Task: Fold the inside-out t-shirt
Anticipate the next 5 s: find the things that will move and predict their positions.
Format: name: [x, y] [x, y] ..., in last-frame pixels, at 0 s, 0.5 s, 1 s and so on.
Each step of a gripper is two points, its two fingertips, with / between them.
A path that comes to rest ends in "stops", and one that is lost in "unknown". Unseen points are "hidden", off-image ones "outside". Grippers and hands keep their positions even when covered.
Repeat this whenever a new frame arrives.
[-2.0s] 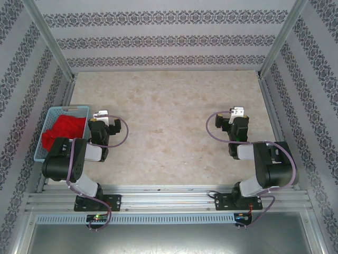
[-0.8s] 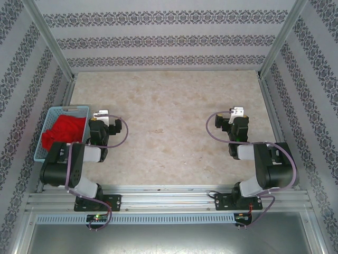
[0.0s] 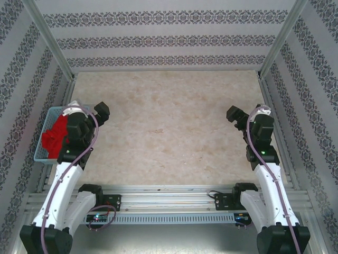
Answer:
red t-shirt: [64, 135] [64, 135] [64, 135] [65, 136] [72, 127] [88, 102] [108, 93] [134, 106] [161, 119] [176, 127] [174, 128]
robot's left gripper: [85, 114]/[102, 104] [61, 137]/[78, 123] [59, 147]/[72, 133] [69, 146]/[74, 138] [69, 134]/[69, 133] [78, 102]/[79, 101] [125, 74]/[127, 73] [175, 107]/[177, 107] [147, 122]/[165, 123] [150, 130]/[161, 130] [156, 130]/[158, 130]
robot's right gripper: [233, 108]/[248, 117] [214, 120]/[230, 126] [213, 122]/[229, 128] [214, 124]/[231, 131] [215, 125]/[231, 131] [215, 125]/[231, 131] [215, 126]/[232, 132] [215, 127]/[232, 133] [206, 132]/[223, 137] [186, 132]/[202, 135] [186, 131]/[189, 131]

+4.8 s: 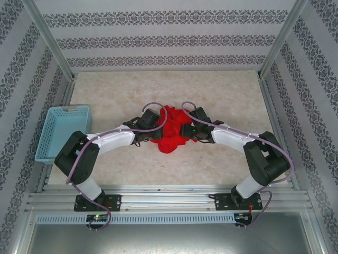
red t-shirt: [175, 128] [172, 129] [170, 137] [168, 142] [168, 141] [163, 138] [165, 139] [169, 140] [169, 136] [168, 130] [169, 127]
robot's left gripper: [155, 132]/[160, 132] [154, 125]/[155, 125] [137, 113]/[137, 113] [132, 124]/[132, 124] [127, 124]/[127, 124] [117, 123]/[117, 123] [112, 121]/[112, 121] [116, 124]/[116, 124] [116, 123]/[116, 123] [108, 116]/[108, 116] [117, 103]/[117, 103]
robot's right gripper: [183, 132]/[192, 133] [193, 127]/[193, 127] [210, 119]/[211, 119] [203, 128]/[216, 129] [173, 157]/[185, 153] [191, 145]/[191, 144] [231, 133]/[232, 133] [196, 144]/[209, 142] [191, 157]/[196, 156] [213, 132]/[214, 132] [219, 110]/[220, 111]

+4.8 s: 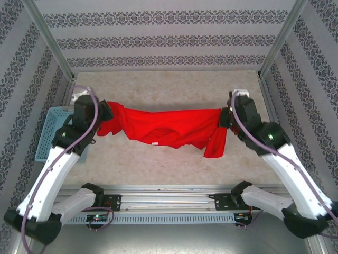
red t-shirt: [168, 126] [170, 129] [171, 131] [171, 132] [170, 131] [170, 132] [169, 127] [169, 112] [168, 108] [176, 120] [179, 136]
robot's left gripper: [106, 106]/[106, 106] [123, 117]/[123, 117] [123, 118]/[123, 118] [123, 118]/[123, 118] [119, 111]/[119, 111] [121, 115]/[121, 115] [120, 115]/[120, 115] [98, 85]/[98, 85] [105, 85]/[105, 85] [79, 93]/[79, 93] [119, 84]/[119, 84]
robot's right gripper: [225, 111]/[226, 111] [208, 119]/[219, 121] [195, 124]/[208, 124] [197, 121]/[199, 121] [203, 110]/[207, 111] [194, 119]/[201, 120] [202, 110]/[202, 110] [237, 82]/[237, 82] [238, 85]/[239, 85] [286, 99]/[287, 99] [237, 77]/[238, 77]

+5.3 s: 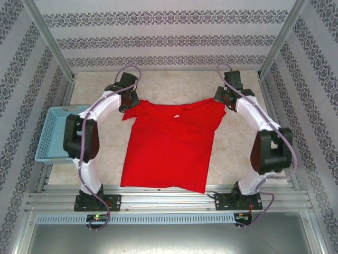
red t-shirt: [172, 143] [172, 142] [172, 142] [172, 142] [170, 138] [163, 127] [167, 126] [171, 125] stops
robot's left gripper: [130, 104]/[131, 104] [128, 97]/[140, 95] [149, 113]/[161, 113] [156, 109]/[158, 109] [152, 90]/[152, 90] [139, 81]/[146, 78] [132, 110]/[146, 106] [135, 127]/[148, 123] [153, 132]/[169, 135] [157, 160]/[170, 171] [159, 157]/[169, 166]
robot's right gripper: [223, 96]/[223, 96] [216, 86]/[224, 88] [203, 97]/[214, 99] [199, 98]/[208, 101] [205, 92]/[205, 92] [198, 99]/[207, 101] [186, 130]/[197, 132] [196, 124]/[206, 129] [205, 118]/[217, 125] [204, 142]/[217, 148] [205, 142]/[218, 148]

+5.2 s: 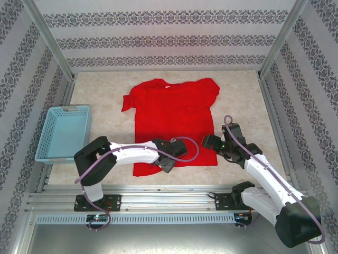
robot's left gripper: [159, 158]/[168, 165] [162, 160]/[166, 164] [164, 159]/[169, 163] [166, 161]/[167, 162] [168, 160]/[168, 160] [167, 160]/[168, 161] [167, 157]/[168, 158] [167, 154]/[167, 155] [166, 155]/[167, 155] [166, 156]/[167, 157] [166, 154]/[175, 159]
robot's right gripper: [205, 142]/[218, 148] [205, 143]/[218, 149] [205, 143]/[218, 149] [205, 143]/[218, 149] [204, 144]/[217, 149] [204, 144]/[217, 150] [203, 145]/[216, 150] [185, 155]/[199, 154] [178, 161]/[195, 156] [183, 153]/[194, 151] [185, 151]/[190, 150]

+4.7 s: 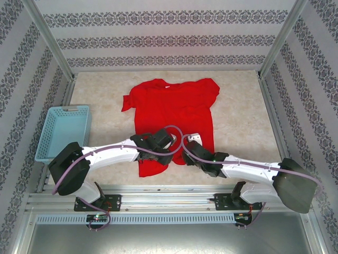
red t-shirt: [173, 123] [173, 123] [173, 123] [173, 123] [173, 123] [173, 123] [173, 123] [174, 121] [174, 120] [174, 116] [171, 114]
robot's left gripper: [165, 155]/[169, 158] [169, 155]/[176, 159] [173, 154]/[175, 156] [172, 151]/[178, 154] [175, 150]/[178, 152] [175, 152]/[177, 152] [174, 152]/[177, 154] [175, 151]/[175, 151] [177, 141]/[177, 141] [178, 130]/[178, 130] [178, 113]/[178, 113]
robot's right gripper: [185, 152]/[192, 151] [185, 152]/[190, 151] [187, 155]/[194, 154] [186, 157]/[195, 155] [187, 156]/[196, 155] [187, 156]/[196, 155] [188, 156]/[197, 155] [184, 159]/[195, 157] [175, 158]/[186, 155] [169, 137]/[181, 135] [159, 117]/[174, 118]

